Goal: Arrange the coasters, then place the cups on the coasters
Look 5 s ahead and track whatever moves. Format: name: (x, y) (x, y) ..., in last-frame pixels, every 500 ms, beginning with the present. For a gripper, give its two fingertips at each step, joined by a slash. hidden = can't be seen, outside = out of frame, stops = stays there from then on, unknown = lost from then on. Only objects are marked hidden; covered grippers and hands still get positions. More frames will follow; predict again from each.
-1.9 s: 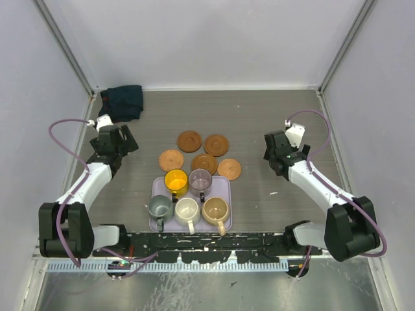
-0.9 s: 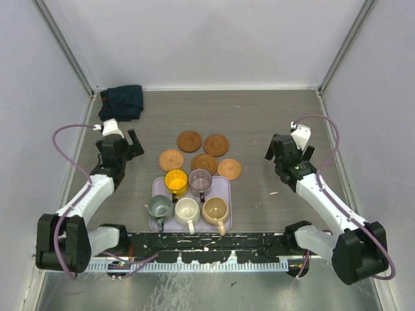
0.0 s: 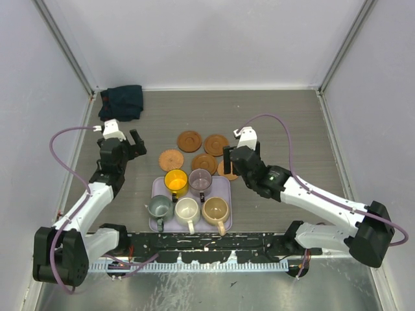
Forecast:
light woven coaster: (171, 160) (171, 160) (171, 160) (171, 160) (171, 160) (170, 157) (160, 146) (158, 144) stops
light woven coaster: (230, 169) (230, 169) (230, 169) (230, 169) (230, 169) (236, 160) (248, 142) (256, 136) stops
robot's left gripper: (120, 146)/(142, 140) (121, 147)/(142, 141) (144, 146)/(148, 146) (163, 151)/(164, 151) (168, 159)/(170, 159) (166, 158)/(169, 158) (155, 141)/(157, 140) (156, 126)/(158, 126) (150, 122)/(153, 121) (157, 144)/(161, 143) (187, 139)/(190, 138)
robot's right gripper: (227, 160)/(245, 157) (230, 157)/(245, 155) (241, 160)/(241, 160) (231, 165)/(231, 165) (229, 165)/(229, 165) (236, 156)/(236, 156) (248, 138)/(248, 138) (258, 129)/(258, 129) (256, 111)/(256, 111) (220, 138)/(220, 138) (214, 145)/(214, 145)

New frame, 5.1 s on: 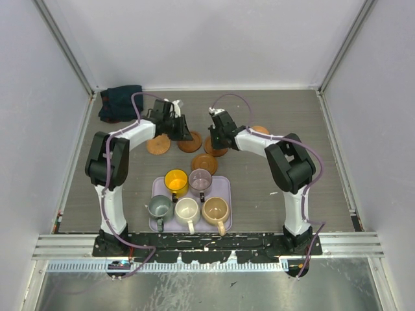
light woven coaster: (158, 144) (158, 144) (158, 144) (158, 144) (158, 144) (158, 144) (157, 142) (156, 138) (158, 135) stops
dark brown wooden coaster: (189, 141) (189, 139) (189, 138) (188, 136) (188, 136) (188, 136) (188, 136) (188, 136) (185, 135) stops
dark brown wooden coaster: (216, 145) (223, 143) (231, 140) (235, 137) stops
brown wooden coaster: (204, 165) (204, 165) (204, 165) (204, 165) (204, 165) (204, 165) (204, 164) (206, 155) (210, 138) stops
robot's left gripper: (189, 139)/(192, 139) (190, 141)/(193, 141) (189, 136)/(193, 135) (189, 131)/(193, 131) (174, 124)/(178, 124) (161, 149)/(164, 148) (157, 148)/(160, 147) (157, 143)/(160, 142) (160, 141)/(163, 140) stops
robot's right gripper: (214, 146)/(214, 146) (223, 141)/(223, 141) (233, 138)/(233, 138) (238, 133)/(238, 133) (221, 125)/(221, 125) (206, 152)/(206, 152) (207, 166)/(207, 166) (208, 150)/(208, 150) (210, 134)/(210, 134) stops

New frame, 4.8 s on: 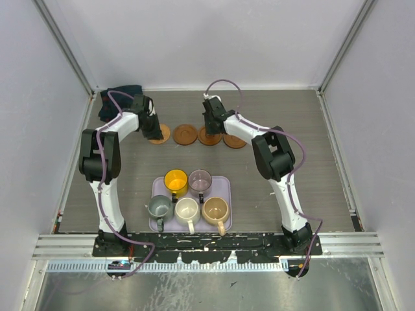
robot's left gripper: (160, 139)/(163, 138) (161, 137)/(164, 136) (160, 130)/(163, 129) (160, 135)/(163, 134) (160, 138)/(163, 137) (160, 139)/(163, 137) stops
robot's right gripper: (211, 132)/(211, 132) (217, 125)/(217, 125) (251, 122)/(251, 122) (258, 136)/(258, 136) (243, 143)/(243, 143) (239, 147)/(239, 147) (238, 151)/(238, 151) (236, 148)/(236, 148) (236, 147)/(236, 147) (242, 148)/(242, 148) (255, 141)/(255, 141)

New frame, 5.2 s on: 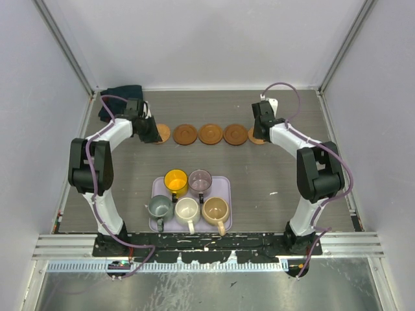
robot's right gripper: (261, 135)/(261, 135) (261, 136)/(261, 136) (265, 136)/(265, 136) (268, 135)/(268, 135) (265, 126)/(265, 126) (238, 125)/(238, 125) (227, 130)/(227, 130) (229, 130)/(229, 130) (234, 132)/(234, 132) (239, 132)/(239, 132) (240, 133)/(240, 133)

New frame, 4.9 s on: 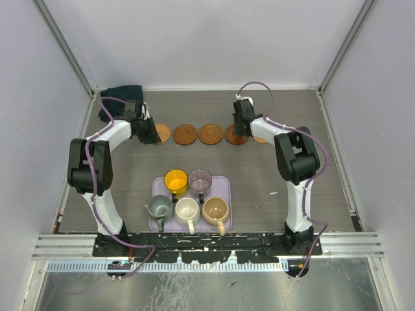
robot's left gripper: (158, 142)/(161, 140) (157, 142)/(160, 140) (153, 131)/(157, 130) (145, 141)/(150, 139) (151, 147)/(162, 144) (149, 149)/(162, 148) (151, 168)/(162, 167) (158, 176)/(170, 176) stops
robot's right gripper: (240, 133)/(240, 133) (237, 131)/(237, 131) (236, 118)/(248, 118) (241, 128)/(263, 129) (246, 133)/(267, 133) (235, 160)/(255, 157) (214, 174)/(232, 168) (202, 181)/(220, 173) (200, 197)/(216, 187) (199, 200)/(215, 190) (201, 196)/(216, 189)

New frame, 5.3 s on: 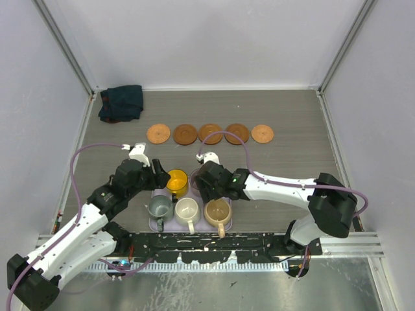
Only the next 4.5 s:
purple cup: (201, 182) (201, 182) (201, 181) (202, 180) (208, 174) (229, 152) (261, 125) (271, 122) (267, 124) (265, 127)
robot's left gripper: (157, 176)/(170, 175) (157, 176)/(170, 175) (157, 176)/(170, 175) (157, 175)/(170, 175) (157, 175)/(170, 175) (158, 174)/(170, 174) (160, 173)/(173, 173) (162, 171)/(175, 171) stops
robot's right gripper: (204, 195)/(218, 189) (205, 196)/(215, 191) (204, 197)/(212, 193) (205, 194)/(209, 192) (215, 187)/(219, 185) (230, 164)/(234, 163) (262, 133)/(266, 133) (267, 130)/(271, 130) (264, 136)/(267, 136) (263, 138)/(267, 138)

